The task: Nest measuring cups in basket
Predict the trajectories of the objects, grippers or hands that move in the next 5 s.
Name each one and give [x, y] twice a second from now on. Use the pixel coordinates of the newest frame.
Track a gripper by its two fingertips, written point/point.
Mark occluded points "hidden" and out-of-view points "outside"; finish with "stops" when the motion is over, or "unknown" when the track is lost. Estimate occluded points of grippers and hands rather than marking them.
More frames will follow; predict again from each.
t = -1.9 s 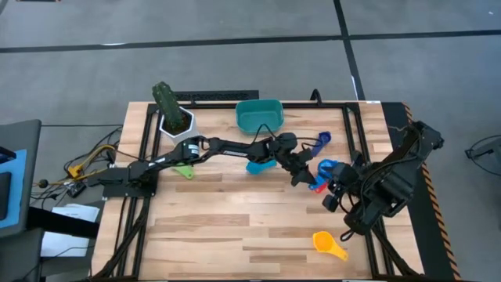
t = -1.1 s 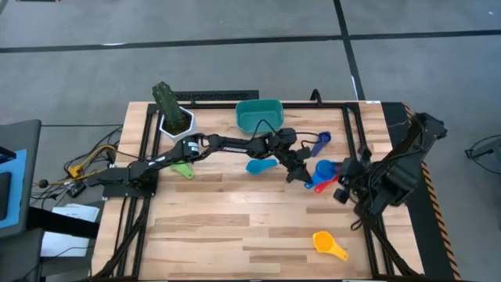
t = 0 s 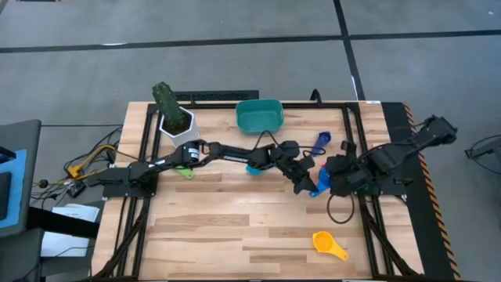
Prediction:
robot's right gripper: [326, 169]/[328, 164] [328, 168]/[329, 163] [330, 163]/[330, 162] [331, 165]/[331, 164] [331, 165]/[335, 159] [326, 162]/[331, 153] [326, 164]/[331, 155] [328, 162]/[333, 153] [332, 167]/[337, 158] [333, 177]/[338, 169] [333, 191]/[337, 184]

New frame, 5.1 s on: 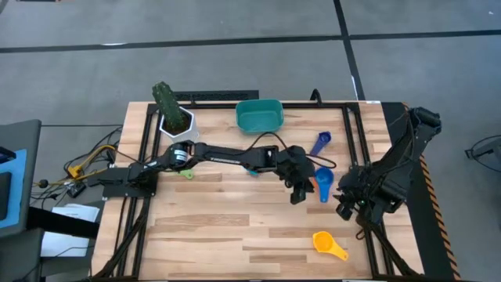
yellow measuring cup: [328, 244] [328, 244] [328, 244] [328, 246] [327, 247] [325, 247] [304, 222] [285, 196] [278, 190] [273, 180] [281, 183]
robot's left gripper: [315, 189]/[315, 192] [289, 176]/[289, 176] [269, 185]/[269, 185] [272, 202]/[272, 204] [272, 207]/[272, 213] [270, 210]/[271, 215] [270, 205]/[271, 211] [275, 200]/[276, 206] [276, 196]/[277, 201] [275, 192]/[277, 197] [278, 198]/[278, 198]
robot's right gripper: [333, 195]/[336, 188] [331, 197]/[334, 190] [323, 218]/[324, 210] [324, 231]/[325, 223] [322, 232]/[324, 224] [322, 238]/[324, 230] [305, 213]/[306, 212] [288, 183]/[289, 182] [281, 178]/[282, 177] [279, 171]/[279, 171] [287, 180]/[291, 176]

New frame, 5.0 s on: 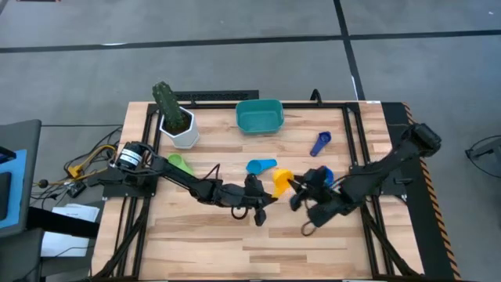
yellow measuring cup: [281, 183] [300, 179] [319, 176] [325, 174] [325, 178] stops
robot's left gripper: [278, 198]/[278, 198] [300, 201]/[300, 201] [319, 194]/[319, 194] [328, 194]/[328, 194] [323, 196]/[323, 196] [323, 196]/[324, 196] [322, 206]/[324, 209] [317, 215]/[319, 222] [293, 200]/[298, 211] [264, 179]/[270, 188] [254, 170]/[261, 178]
robot's right gripper: [287, 180]/[291, 176] [311, 186]/[315, 175] [316, 191]/[318, 181] [315, 189]/[318, 180] [316, 190]/[318, 181] [316, 190]/[318, 181] [318, 187]/[321, 178] [317, 189]/[321, 182] [317, 193]/[320, 187] [310, 196]/[311, 190] [314, 207]/[314, 201]

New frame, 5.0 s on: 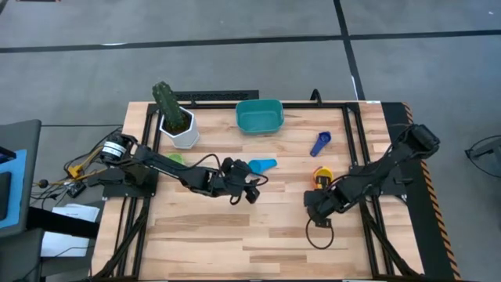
robot's left gripper: [254, 170]/[261, 178] [254, 170]/[260, 179] [254, 171]/[261, 179] [254, 174]/[260, 183] [253, 174]/[260, 182] [253, 174]/[260, 182] [253, 174]/[260, 182] [236, 163]/[244, 170] [234, 160]/[242, 167] [231, 163]/[238, 170] [228, 161]/[236, 168]
robot's right gripper: [314, 207]/[314, 201] [327, 203]/[328, 197] [316, 202]/[316, 196] [331, 193]/[332, 188] [338, 184]/[340, 178] [336, 193]/[337, 188] [341, 186]/[343, 181] [331, 171]/[333, 168] [336, 162]/[338, 160] [338, 169]/[339, 168] [329, 182]/[329, 181]

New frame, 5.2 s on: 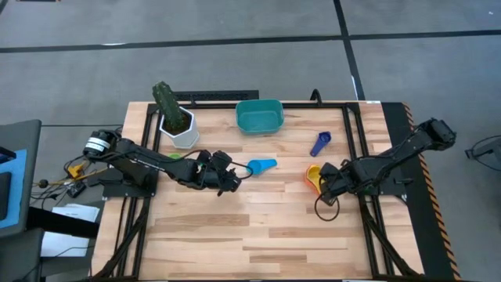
green measuring cup: [179, 165] [179, 165] [179, 165] [179, 165] [180, 163] [180, 162] [181, 160] [182, 159] [185, 159] [187, 160] [206, 172]
robot's left gripper: [228, 161]/[236, 168] [212, 162]/[220, 168] [192, 174]/[199, 176] [179, 176]/[186, 176] [185, 171]/[193, 170] [186, 165]/[191, 164] [190, 169]/[194, 169] [180, 169]/[181, 169] [176, 163]/[182, 166] [177, 167]/[180, 169] [200, 178]/[201, 178]

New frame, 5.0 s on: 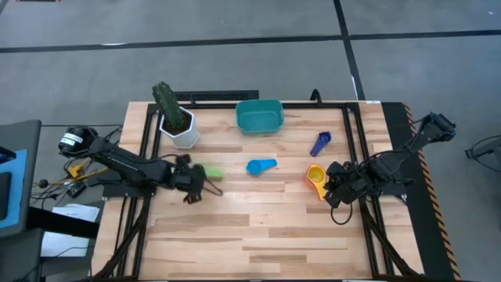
green measuring cup: [206, 172] [243, 193] [268, 204] [270, 198] [269, 196] [275, 178] [281, 164] [289, 167] [287, 165] [284, 160] [279, 160]
robot's left gripper: [200, 178]/[201, 178] [237, 194]/[237, 194] [263, 201]/[262, 201] [264, 195]/[264, 195] [266, 193]/[265, 193] [263, 182]/[266, 193] [279, 181]/[282, 189] [278, 181]/[278, 187] [283, 172]/[284, 177] [284, 171]/[284, 177] [284, 169]/[284, 172]
robot's right gripper: [324, 188]/[325, 185] [298, 193]/[299, 189] [280, 205]/[282, 198] [275, 210]/[276, 206] [274, 207]/[275, 207] [283, 179]/[283, 179] [286, 180]/[286, 180] [298, 180]/[298, 180] [295, 182]/[295, 181] [291, 172]/[291, 171] [287, 173]/[287, 173]

